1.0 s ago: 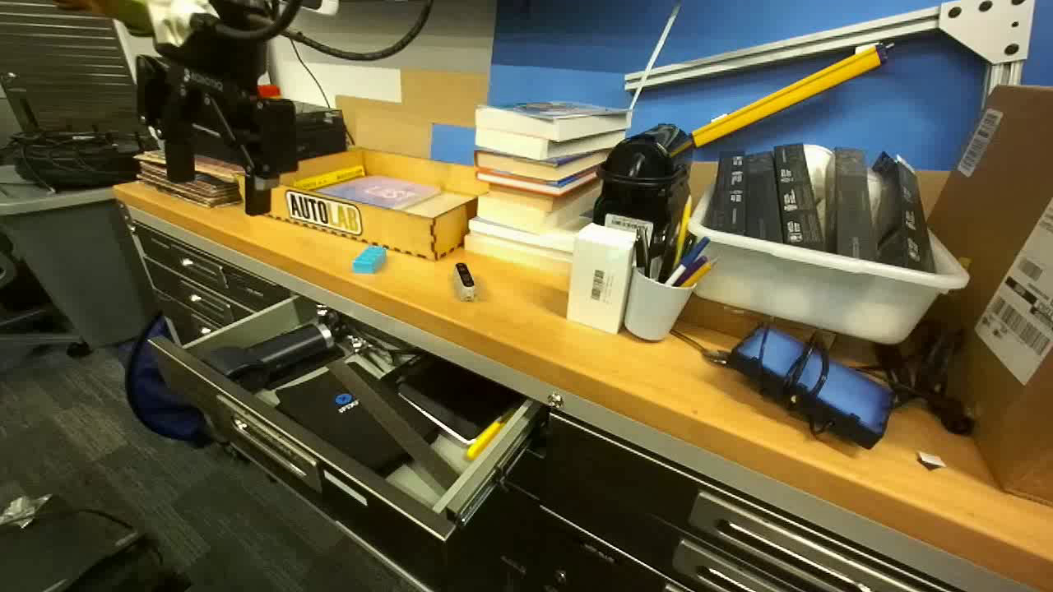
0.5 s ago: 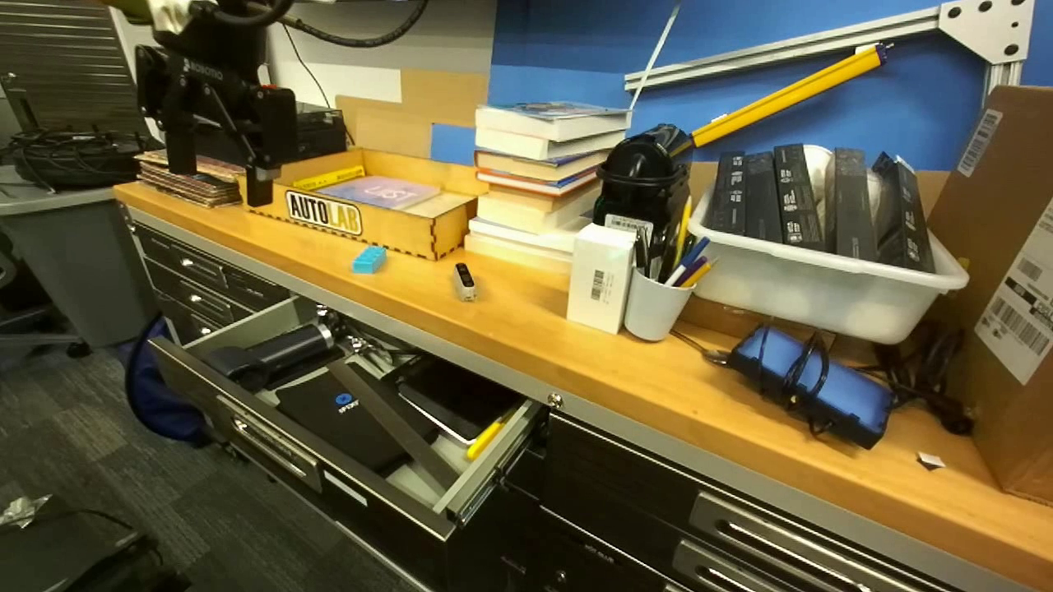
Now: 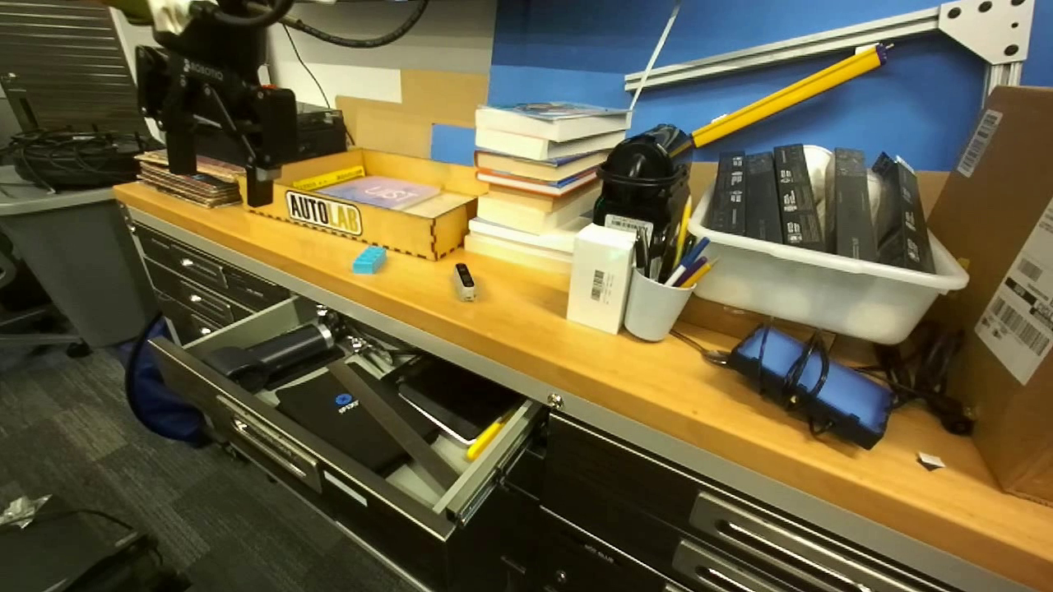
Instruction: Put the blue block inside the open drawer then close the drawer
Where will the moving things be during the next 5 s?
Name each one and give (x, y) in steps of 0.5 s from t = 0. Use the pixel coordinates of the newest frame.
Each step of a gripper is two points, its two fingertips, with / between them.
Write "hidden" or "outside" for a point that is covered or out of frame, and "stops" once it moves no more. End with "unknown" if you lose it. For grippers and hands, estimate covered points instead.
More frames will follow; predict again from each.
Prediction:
blue block: (370, 260) (370, 260) (370, 260) (370, 260) (370, 260) (369, 260) (351, 269) (335, 289) (326, 352) (336, 383) (336, 383)
gripper: (261, 204)/(190, 176) (290, 196)/(220, 174) (356, 208)/(295, 196) (390, 242)/(339, 235) (392, 251)/(344, 245) (389, 265)/(355, 259) (388, 270)/(371, 267) (344, 289)/(326, 285) (340, 359)/(326, 350) (331, 372)/(302, 347) (272, 417)/(239, 383)

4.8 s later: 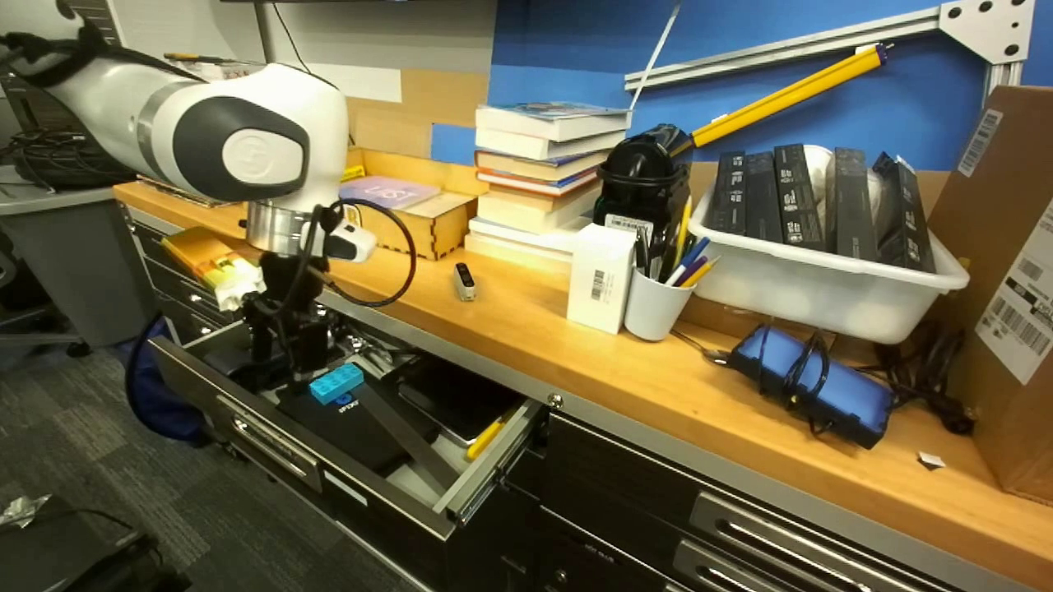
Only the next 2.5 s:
blue block: (336, 383) (336, 383) (354, 371) (379, 354) hidden hidden
black drawer with metal handle: (350, 414) (350, 414) (368, 402) (392, 385) (420, 367) (430, 361)
gripper: (298, 393)/(263, 362) (247, 444)/(215, 406) (243, 480)/(222, 434) (303, 448)/(293, 404) (363, 430)/(361, 389) (388, 424)/(393, 384)

